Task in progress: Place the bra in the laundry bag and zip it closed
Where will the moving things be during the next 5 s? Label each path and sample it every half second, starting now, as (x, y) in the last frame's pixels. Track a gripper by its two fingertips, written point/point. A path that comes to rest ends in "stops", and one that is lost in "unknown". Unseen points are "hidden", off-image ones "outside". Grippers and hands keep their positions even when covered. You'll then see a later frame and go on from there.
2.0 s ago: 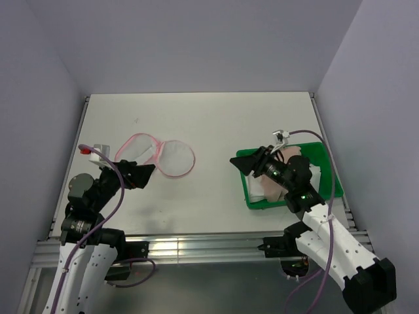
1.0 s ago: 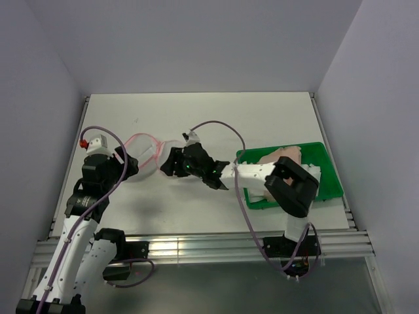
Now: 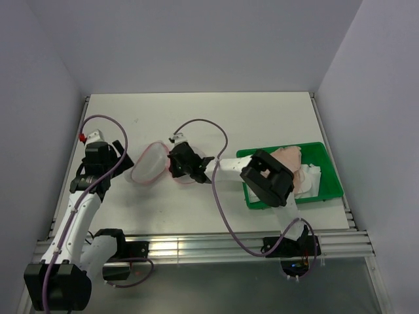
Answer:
white mesh laundry bag with pink trim: (164, 164) (173, 168) (175, 174) (175, 175) (174, 174) (167, 166) (165, 154) stops
peach bra: (280, 172) (280, 172) (280, 172) (280, 172) (280, 172) (280, 172) (280, 172) (280, 172) (280, 172) (280, 172) (266, 170)
robot's left gripper: (110, 169)/(129, 159) (136, 166)/(153, 160) (152, 171)/(152, 171) (149, 172)/(149, 172) (144, 171)/(150, 168) (145, 164)/(145, 164) (134, 146)/(149, 138) (140, 145)/(156, 139) (139, 157)/(157, 155) stops
robot's right gripper: (171, 169)/(171, 169) (182, 170)/(182, 170) (183, 174)/(186, 172) (205, 160)/(217, 159) (209, 162)/(212, 162) (194, 146)/(199, 147) (238, 136)/(248, 139) (288, 157)/(297, 165) (287, 159)/(295, 167) (292, 163)/(300, 172) (280, 149)/(280, 149)

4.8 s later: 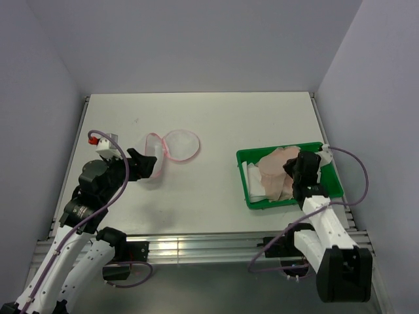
peach bra: (280, 172) (237, 166) (207, 189) (207, 190) (207, 190) (206, 189) (191, 179) (195, 192) (193, 190) (201, 172) (203, 176)
robot's left gripper: (137, 159)/(155, 157) (136, 158)/(154, 157) (138, 159)/(156, 156) (171, 175)/(187, 175) (175, 166)/(193, 166) (191, 165)/(191, 165) (185, 155)/(185, 155) (186, 162)/(186, 162) (191, 168)/(191, 168) (175, 159)/(187, 173) (181, 166)/(196, 176)
robot's right gripper: (289, 161)/(289, 161) (243, 139)/(243, 139) (227, 165)/(243, 166) (229, 174)/(234, 174) (229, 183)/(233, 182) (226, 182)/(232, 181) (211, 169)/(224, 161) (195, 171)/(203, 152) (196, 181)/(199, 169) (205, 154)/(205, 154) (209, 153)/(209, 153)

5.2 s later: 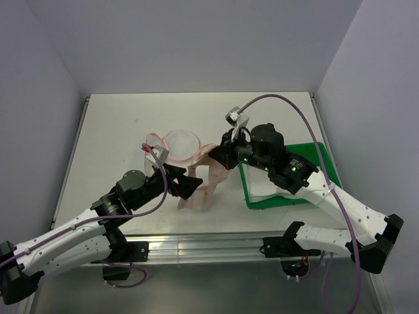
white mesh laundry bag with pink trim: (165, 154) (165, 154) (165, 154) (165, 154) (165, 154) (165, 154) (165, 154) (165, 154) (165, 154) (168, 153) (177, 157)
peach bra: (204, 178) (202, 177) (196, 174) (189, 172) (197, 190) (193, 192) (198, 190) (199, 176) (200, 152) (201, 145) (196, 128)
robot's left gripper: (186, 169)/(202, 179) (192, 168)/(192, 168) (191, 158)/(191, 158) (193, 160)/(193, 160) (198, 171)/(198, 171) (196, 177)/(196, 177) (189, 170)/(194, 178) (146, 159)/(160, 157) (133, 158)/(148, 151) (152, 153)/(152, 153) (163, 158)/(163, 158)
robot's right gripper: (209, 153)/(209, 153) (215, 153)/(215, 153) (207, 192)/(212, 178) (204, 187)/(215, 165) (199, 180)/(207, 153) (197, 189)/(198, 168) (197, 184)/(197, 183) (198, 165)/(198, 164) (202, 139)/(203, 138) (206, 132)/(206, 131) (200, 115)/(201, 115)

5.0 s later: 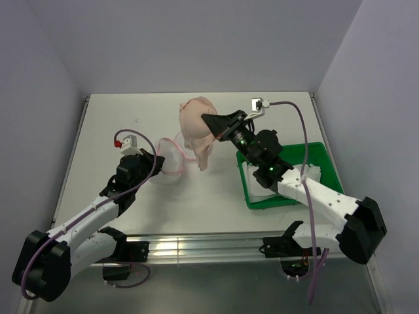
white mesh laundry bag with pink trim: (177, 157) (176, 158) (174, 159) (173, 160) (173, 161) (174, 162) (177, 166) (176, 167) (176, 163) stops
peach bra: (198, 127) (169, 134) (162, 128) (169, 155) (170, 159) (167, 162) (170, 167) stops
robot's left gripper: (163, 157)/(163, 157) (162, 163)/(162, 163) (160, 163)/(160, 163) (157, 167)/(157, 167) (155, 167)/(155, 167) (157, 158)/(157, 158) (164, 156)/(164, 156) (167, 167)/(167, 167) (164, 172)/(166, 172) (160, 172)/(162, 172) (160, 173)/(161, 172)
robot's right gripper: (203, 115)/(203, 115) (172, 124)/(173, 124) (168, 117)/(168, 118) (176, 142)/(177, 142) (179, 148)/(180, 148) (160, 160)/(160, 160) (163, 171)/(163, 171) (165, 155)/(166, 155) (160, 162)/(173, 165) (176, 154)/(194, 154) (195, 146)/(209, 148)

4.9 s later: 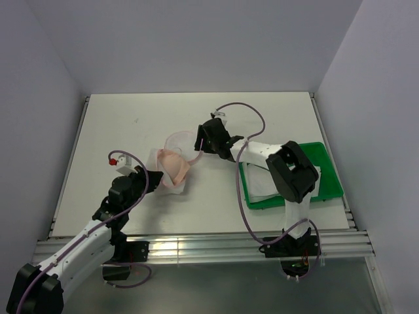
white mesh laundry bag with pink trim: (174, 162) (173, 161) (178, 156) (179, 152) (170, 155) (172, 162) stops
peach bra: (173, 167) (173, 167) (174, 166) (172, 164) (159, 162) (154, 164) stops
white bra: (282, 181) (282, 181) (282, 181) (282, 181) (282, 181) (282, 181) (282, 181) (282, 181) (281, 178) (267, 153) (234, 113)
robot's left gripper: (160, 173)/(161, 172) (160, 172)/(161, 171) (157, 152)/(157, 152) (155, 152)/(155, 152) (140, 147)/(144, 144) (129, 152)/(143, 142) (138, 155)/(153, 154) (136, 162)/(152, 162) stops
robot's right gripper: (195, 146)/(209, 148) (198, 148)/(198, 148) (207, 117)/(207, 117) (205, 130)/(205, 130) (201, 144)/(201, 144) (206, 145)/(222, 146) (252, 163)/(263, 167) (247, 170)/(253, 172) (248, 168)/(248, 168) (263, 116)/(263, 116) (240, 71)/(241, 71)

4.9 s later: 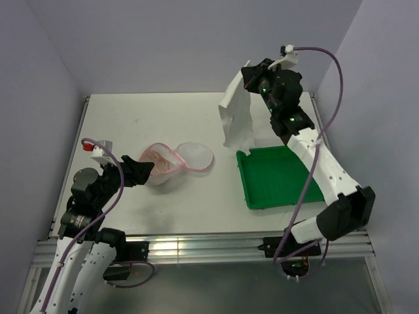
white bra: (236, 111) (216, 124) (215, 124) (213, 125) (225, 97) (221, 90) (200, 148) (189, 164) (192, 168) (180, 173) (180, 163)
robot's left gripper: (136, 163)/(153, 163) (137, 163)/(153, 163) (138, 163)/(154, 163) (138, 163)/(154, 163) (143, 160)/(158, 160) (142, 130)/(158, 141) (151, 139)/(163, 160) (179, 163)/(184, 184) (188, 170)/(192, 181) (185, 160)/(185, 160) (177, 142)/(177, 142)
robot's right gripper: (243, 69)/(243, 69) (221, 104)/(236, 108) (235, 126)/(251, 129) (233, 133)/(233, 133) (235, 91)/(235, 91) (239, 92)/(239, 92) (217, 132)/(217, 132) (200, 136)/(200, 136) (202, 131)/(202, 131) (206, 140)/(206, 140) (205, 196)/(207, 168)

